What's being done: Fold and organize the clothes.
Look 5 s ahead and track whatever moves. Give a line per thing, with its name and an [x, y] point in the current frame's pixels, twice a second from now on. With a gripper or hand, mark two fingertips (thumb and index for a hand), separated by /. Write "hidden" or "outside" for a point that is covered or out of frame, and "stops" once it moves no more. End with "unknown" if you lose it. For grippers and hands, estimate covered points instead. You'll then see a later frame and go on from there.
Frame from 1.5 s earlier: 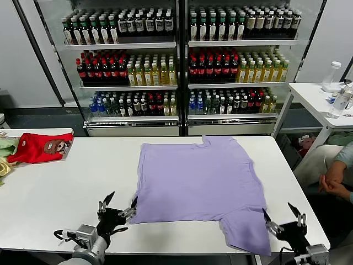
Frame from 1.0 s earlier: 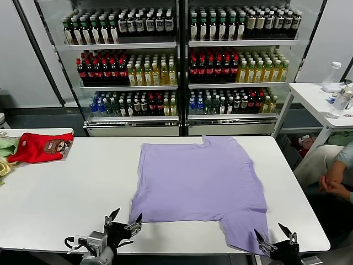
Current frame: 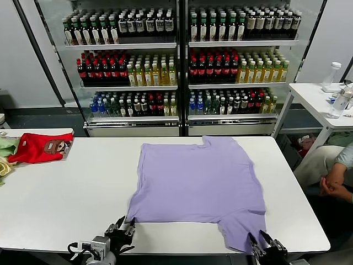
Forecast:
purple T-shirt: [202, 187] [199, 191] [196, 196] [194, 194] [192, 185] [192, 181] [192, 179] [192, 179] [192, 179] [192, 179] [191, 184]
robot's left gripper: [123, 218]/[133, 219] [128, 218]/[129, 218] [116, 225]/[117, 226] [113, 222]/[114, 223] [121, 197]/[122, 197] [129, 182]/[130, 182] [129, 178]/[130, 178] [117, 180]/[127, 181] [113, 196]/[134, 197] [119, 201]/[130, 201] [123, 204]/[124, 204]
robot's right gripper: [263, 235]/[254, 237] [260, 233]/[258, 234] [260, 236]/[259, 236] [257, 219]/[255, 220] [254, 196]/[253, 196] [253, 186]/[252, 187] [248, 181]/[246, 181] [253, 185]/[241, 187] [268, 198]/[247, 201] [260, 202]/[251, 203] [260, 203]/[258, 203]

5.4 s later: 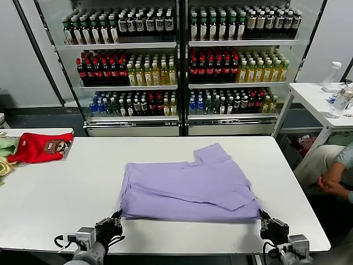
purple T-shirt: [189, 189] [187, 199] [187, 202] [187, 202] [186, 202] [186, 201] [185, 201] [183, 202] [182, 205] [182, 210] [183, 213]
hand on the left: [326, 182]/[318, 189] [326, 182]/[318, 189] [325, 182]/[318, 189] [326, 181]/[318, 189] [326, 181]/[318, 189] [326, 181]/[319, 189] [327, 183]/[321, 193] [327, 185]/[321, 197] [325, 189]/[317, 201] [325, 193]/[313, 203] outside
hand on the right: [325, 181]/[319, 177] [325, 181]/[319, 177] [324, 181]/[319, 177] [324, 181]/[319, 177] [325, 180]/[320, 176] [325, 180]/[320, 176] [325, 180]/[320, 178] [327, 179]/[318, 180] [329, 182]/[313, 185] [333, 194]/[323, 197] outside
robot's left gripper: [120, 210]/[121, 210] [113, 223]/[114, 223] [103, 206]/[117, 208] [105, 179]/[126, 182] [107, 170]/[126, 172] [109, 170]/[126, 173] [116, 173]/[123, 174] [120, 169]/[121, 169] [116, 175]/[117, 176] [117, 186]/[118, 186] [118, 193]/[120, 193]
robot's right gripper: [264, 211]/[262, 211] [263, 224]/[261, 224] [273, 198]/[258, 200] [252, 160]/[231, 161] [232, 148]/[214, 149] [226, 151]/[209, 151] [219, 151]/[211, 151] [220, 149]/[218, 149] [231, 161]/[229, 161] [239, 176]/[237, 176] [243, 188]/[239, 188]

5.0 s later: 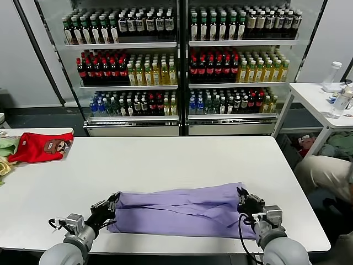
purple T-shirt: [183, 213] [183, 213] [183, 213] [183, 213] [178, 212] [130, 206] [121, 206] [135, 207] stops
robot's left gripper: [118, 193]/[120, 193] [104, 196]/[119, 197] [103, 205]/[125, 204] [111, 207]/[124, 206] [117, 206]/[118, 206] [65, 190]/[67, 190] [79, 178]/[80, 178] [137, 186]/[138, 185] [154, 181]/[158, 181] [133, 177]/[151, 178] [102, 199]/[124, 199]
robot's right gripper: [243, 188]/[239, 188] [256, 194]/[238, 195] [258, 197]/[234, 200] [254, 199]/[230, 202] [254, 200]/[230, 203] [257, 195]/[232, 198] [259, 192]/[234, 195] [259, 192]/[235, 195] [258, 193]/[234, 195] [257, 190]/[232, 192] [258, 189]/[233, 192]

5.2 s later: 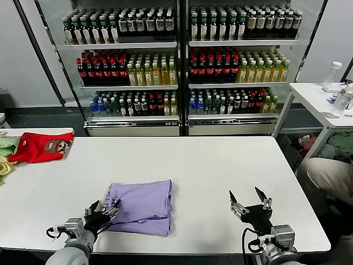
purple T-shirt: [138, 208] [138, 208] [124, 209] [124, 207] [127, 204] [135, 203] [156, 207] [156, 207] [156, 207] [156, 207] [162, 205]
robot's left gripper: [98, 201]/[119, 200] [106, 204]/[117, 202] [105, 204]/[106, 203] [35, 187]/[38, 187] [48, 175]/[51, 175] [144, 181]/[147, 182] [148, 162]/[165, 166] [85, 163]/[112, 167] [76, 170]/[104, 174] [74, 173]/[102, 176] [73, 172]/[101, 175]
robot's right gripper: [258, 189]/[233, 192] [258, 188]/[233, 191] [258, 188]/[233, 191] [255, 188]/[230, 191] [256, 185]/[231, 188] [257, 185]/[232, 188] [257, 181]/[233, 184] [229, 185]/[207, 189] [203, 200]/[183, 203] [196, 206]/[184, 207] [191, 203]/[189, 203]

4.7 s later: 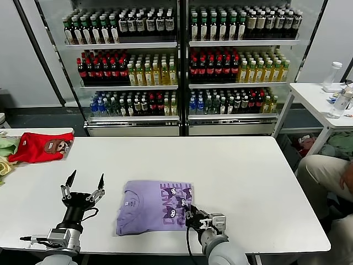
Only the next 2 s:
purple T-shirt: [156, 207] [167, 203] [194, 200] [197, 201] [200, 202]
robot's left gripper: [74, 172]/[102, 175] [73, 172]/[101, 175] [83, 172]/[110, 177] [92, 170]/[118, 175] [97, 165]/[123, 172]
robot's right gripper: [193, 206]/[186, 207] [198, 195]/[196, 195] [226, 194]/[224, 194] [249, 188]/[237, 188] [277, 172]/[251, 175]

